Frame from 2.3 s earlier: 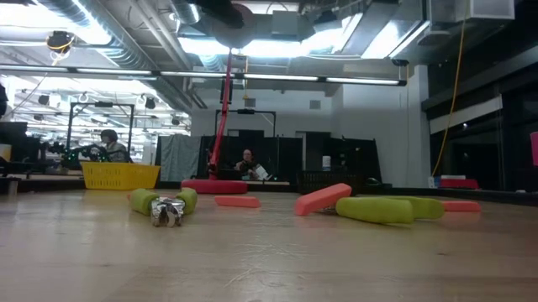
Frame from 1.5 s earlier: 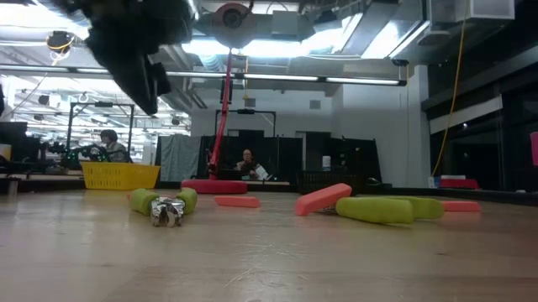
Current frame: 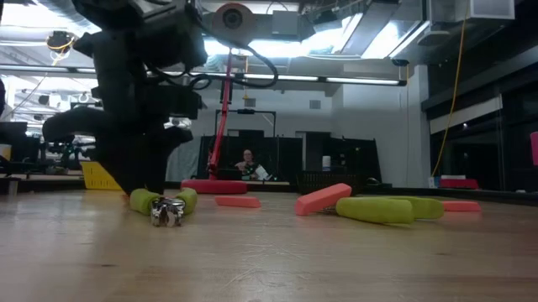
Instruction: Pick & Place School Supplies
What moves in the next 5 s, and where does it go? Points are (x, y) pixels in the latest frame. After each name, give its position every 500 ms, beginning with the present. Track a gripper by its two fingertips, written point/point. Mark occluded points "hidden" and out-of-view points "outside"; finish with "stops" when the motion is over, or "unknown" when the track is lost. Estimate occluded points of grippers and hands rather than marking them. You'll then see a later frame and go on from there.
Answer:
pink eraser: (145, 198) (203, 159) (261, 119) (290, 129) (320, 139) (326, 164) hidden hidden hidden hidden hidden
robot's left gripper: (155, 207)/(140, 210) (186, 191)/(180, 190) (266, 122)/(265, 118) (305, 116)/(308, 113) (331, 133)/(334, 131) (323, 145)/(330, 141) (297, 150)/(301, 145) (191, 161)/(181, 143) (245, 133)/(235, 128) (234, 171)/(220, 173) (241, 175)/(230, 179)

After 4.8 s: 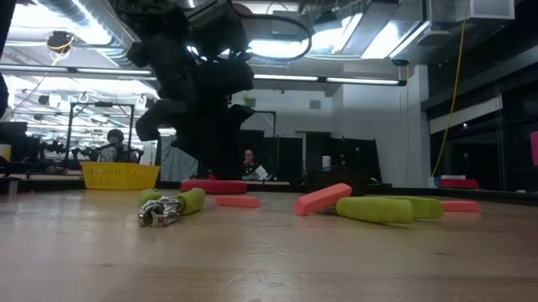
pink eraser: (237, 201) (237, 201) (245, 200) (269, 184) (297, 164) (326, 145) hidden hidden hidden hidden hidden
robot's left gripper: (242, 173)/(230, 178) (238, 193)/(227, 197) (244, 201)/(238, 205) (281, 172)/(283, 171) (307, 127)/(310, 125) (329, 136)/(332, 134) (325, 147)/(331, 144) (338, 153)/(342, 143) (305, 137)/(300, 122) (316, 119)/(313, 113) (285, 166)/(284, 163)

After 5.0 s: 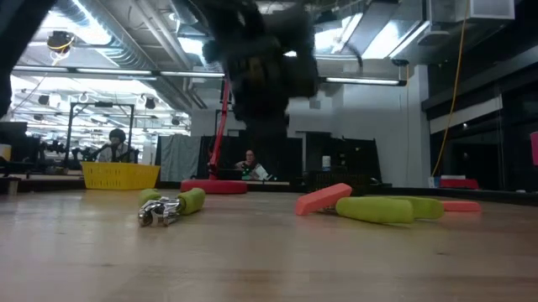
pink eraser: (323, 199) (323, 199) (323, 199) (323, 199) (323, 199) (324, 198) (321, 140) (327, 132) hidden hidden hidden
robot's left gripper: (285, 166)/(284, 163) (295, 106)/(296, 105) (307, 154)/(311, 153) (314, 186)/(321, 189) (309, 202)/(316, 203) (308, 210)/(313, 210) (323, 125)/(328, 123) (315, 138)/(319, 136) (332, 150)/(337, 148) (334, 142)/(340, 136) (237, 74)/(232, 63)

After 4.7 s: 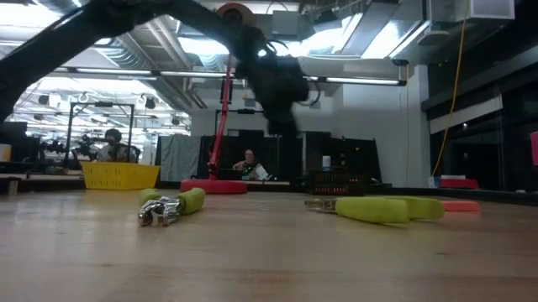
pink eraser: (456, 206) (456, 206) (456, 206) (456, 206) (454, 204) (451, 202) (445, 200) (389, 160) (338, 118) hidden hidden
pink plastic bin: (535, 149) (535, 149) (535, 149) (535, 149) (535, 149) (535, 149) (535, 149) (535, 149) (533, 156) (529, 171) (529, 174)
robot's left gripper: (302, 142)/(303, 135) (210, 32)/(205, 23) outside (196, 6)/outside outside outside outside outside outside outside outside
robot's right gripper: outside outside outside/(523, 3) (496, 105)/(475, 111) (460, 171)/(445, 169) (469, 198)/(454, 194) (448, 199)/(442, 198) (362, 140)/(362, 140) (331, 126)/(332, 128) (321, 146)/(327, 150) (307, 133)/(315, 141)

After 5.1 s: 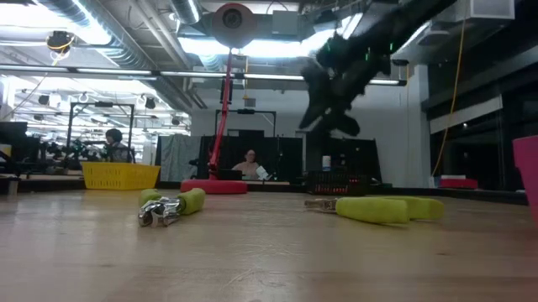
green-handled hole punch: (378, 209) (378, 209) (378, 209) (378, 210) (312, 141) hidden hidden hidden hidden hidden hidden
robot's right gripper: (303, 125)/(311, 134) (367, 132)/(371, 138) (400, 163)/(408, 172) (406, 207)/(414, 213) (343, 163)/(345, 164) outside outside outside outside outside outside

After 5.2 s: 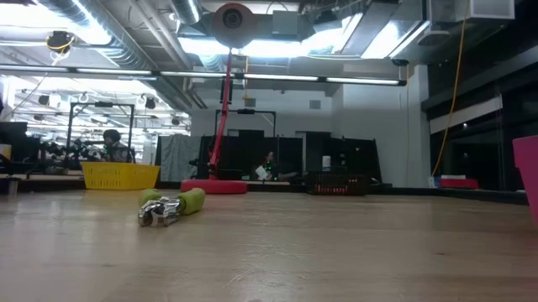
green-handled hole punch: (171, 206) (171, 206) (171, 206) (171, 206) (171, 206) (171, 206) (171, 206) (171, 206) (171, 206) (178, 203) (187, 201)
green-handled hole punch: hidden hidden (137, 96) (129, 124) (121, 151) hidden hidden hidden hidden hidden hidden
robot's left gripper: outside outside (162, 58)/(164, 57) (153, 133)/(156, 132) (136, 155)/(139, 154) (133, 156)/(145, 154) (164, 137)/(172, 133) (158, 95)/(153, 90) (169, 142)/(143, 145) (163, 184)/(132, 189) (160, 210)/(136, 216)

